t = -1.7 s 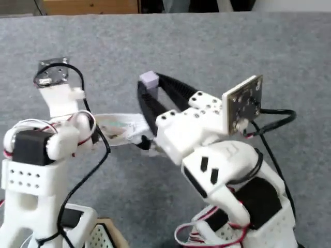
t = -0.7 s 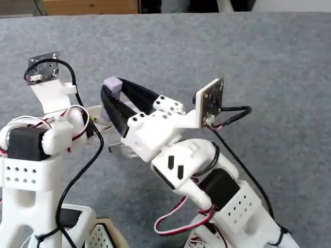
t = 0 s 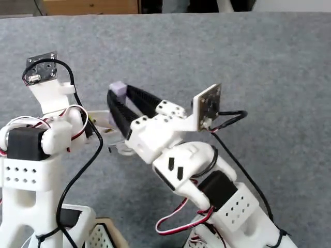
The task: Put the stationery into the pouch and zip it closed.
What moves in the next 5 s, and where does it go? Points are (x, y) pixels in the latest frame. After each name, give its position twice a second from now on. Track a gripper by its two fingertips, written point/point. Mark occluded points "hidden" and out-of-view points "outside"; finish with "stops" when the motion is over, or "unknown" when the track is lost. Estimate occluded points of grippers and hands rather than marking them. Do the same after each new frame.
purple pencil lead case: (117, 104) (112, 108) (108, 112) (119, 112) (129, 113) (136, 114) (136, 116) (141, 112) (135, 124) (128, 135) (126, 127)
translucent mesh zipper pouch: (122, 128) (122, 125) (122, 122) (124, 129) (127, 136) (128, 143) (127, 149) (130, 142) (130, 141) stops
left gripper: (90, 120)/(94, 121) (90, 119)/(94, 120) (90, 118)/(94, 119) (93, 126)/(96, 127) (95, 134)/(99, 135) (95, 139)/(99, 141) (92, 142)/(96, 143) (95, 136)/(99, 137) stops
right gripper: (110, 90)/(127, 85) (103, 97)/(118, 89) (96, 103)/(110, 92) (108, 102)/(122, 91) (120, 101)/(135, 90) (128, 101)/(143, 91) (128, 103)/(143, 96) (132, 99)/(147, 88) (126, 111)/(142, 101) (120, 122)/(135, 113) (116, 113)/(131, 106)

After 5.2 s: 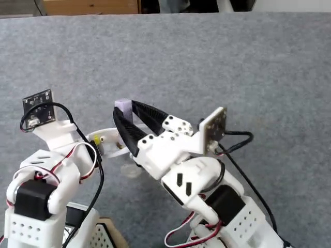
purple pencil lead case: (127, 121) (128, 123) (138, 132) (139, 148) (131, 139) (130, 135) (131, 135) (135, 138) (132, 136) stops
translucent mesh zipper pouch: (128, 139) (133, 136) (134, 137) (137, 144) (136, 141) (134, 139) (135, 139) (135, 138) (134, 136) stops
left gripper: (94, 137)/(98, 138) (100, 129)/(104, 130) (102, 129)/(106, 130) (104, 131)/(108, 132) (103, 129)/(107, 130) (100, 128)/(104, 129) stops
right gripper: (116, 107)/(132, 101) (113, 112)/(127, 102) (117, 124)/(128, 112) (122, 145)/(133, 130) (127, 146)/(145, 119) (129, 141)/(149, 112) (123, 135)/(142, 107) (127, 136)/(145, 110) (141, 132)/(161, 106) (136, 133)/(155, 110) (143, 121)/(167, 95)

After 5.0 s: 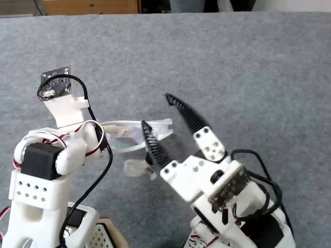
purple pencil lead case: (131, 135) (132, 135) (133, 136) (133, 136) (133, 132) (133, 127) (133, 128) (133, 128) (134, 126) (141, 128) (150, 130)
translucent mesh zipper pouch: (134, 135) (134, 135) (135, 136) (135, 137) (135, 132) (134, 128) (134, 128) (134, 128) (134, 127) (139, 129) (148, 132)
left gripper: (100, 128)/(104, 129) (100, 128)/(104, 129) (100, 128)/(104, 129) (100, 128)/(104, 129) (99, 125)/(103, 126) (99, 122)/(102, 123) (99, 123)/(102, 124) (98, 123)/(102, 124) (99, 123)/(102, 124) (107, 124)/(112, 125) (117, 129)/(131, 133)
right gripper: (143, 121)/(167, 95) (177, 119)/(202, 102) (186, 149)/(207, 130) (177, 137)/(197, 117) (162, 148)/(179, 128) (148, 158)/(162, 139) (143, 151)/(158, 138) (139, 144)/(154, 136) (148, 140)/(159, 131) (158, 144)/(168, 135) (161, 146)/(172, 139)

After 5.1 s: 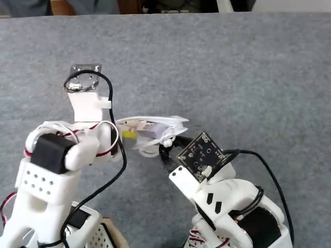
purple pencil lead case: (153, 130) (142, 135) (143, 134) (150, 169) (156, 203) (158, 210) (158, 210) (158, 210) (164, 191) (172, 167) (176, 146)
translucent mesh zipper pouch: (151, 132) (141, 134) (140, 134) (145, 158) (149, 182) (150, 187) (150, 187) (150, 187) (152, 173) (155, 155) (156, 140)
left gripper: (118, 130)/(136, 136) (102, 133)/(140, 145) (65, 125)/(125, 126) (68, 125)/(118, 122) (72, 125)/(112, 117) (73, 126)/(111, 117) (74, 126)/(111, 118) stops
right gripper: (161, 146)/(172, 138) (160, 147)/(172, 139) (164, 143)/(176, 136) (175, 151)/(188, 141) (186, 160)/(201, 146) (178, 169)/(193, 157) (166, 179)/(180, 169) (153, 188)/(167, 181) (161, 169)/(173, 163) (172, 143)/(183, 138) (184, 116)/(193, 112)

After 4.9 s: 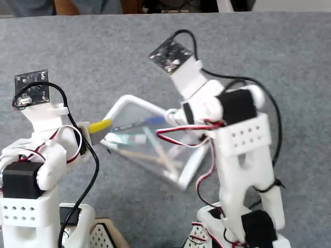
purple pencil lead case: (178, 148) (168, 141) (159, 134) (182, 124) (194, 115) hidden hidden hidden hidden hidden (172, 115)
translucent mesh zipper pouch: (157, 141) (152, 138) (147, 135) (179, 123) (198, 116) (217, 136) (219, 144) (199, 132) (192, 133) (184, 134) (179, 135)
left gripper: (75, 127)/(112, 120) (75, 127)/(112, 120) (75, 127)/(112, 120) (75, 127)/(111, 120) (75, 127)/(111, 119) (75, 127)/(111, 119) (75, 127)/(111, 119) (75, 127)/(111, 119) (90, 123)/(127, 118) (104, 119)/(142, 118) (118, 117)/(157, 117)
right gripper: (182, 122)/(191, 118) (192, 93)/(201, 87) (203, 65)/(211, 56) (253, 37)/(263, 34) (280, 17)/(292, 16) (257, 21)/(268, 18) (226, 28)/(236, 24) (182, 42)/(190, 38) (184, 42)/(192, 38) (187, 41)/(195, 37) (189, 40)/(197, 37)

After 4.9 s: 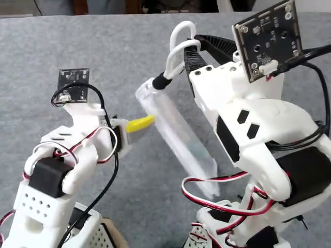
purple pencil lead case: (172, 115) (172, 114) (171, 113) (172, 110) (169, 111) (163, 115) (156, 120) (161, 126) (183, 132) (217, 139) (213, 118)
translucent mesh zipper pouch: (178, 135) (179, 136) (178, 135) (176, 137) (173, 137) (164, 139) (149, 148) (145, 159) (161, 158) (202, 152) (207, 136)
left gripper: (116, 116)/(155, 117) (127, 118)/(165, 119) (142, 110)/(177, 112) (148, 109)/(158, 110) (146, 110)/(153, 111) (141, 112)/(147, 112) (137, 115)/(143, 116) (139, 117)/(145, 118) (135, 114)/(139, 115) (95, 103)/(101, 102) (100, 103)/(124, 100)
right gripper: (189, 40)/(197, 37) (189, 40)/(197, 37) (189, 40)/(197, 37) (191, 45)/(199, 42) (204, 44)/(212, 40) (224, 44)/(232, 39) (248, 49)/(255, 44) (262, 64)/(269, 61) (282, 96)/(288, 93) (318, 129)/(324, 125) (294, 74)/(301, 70)

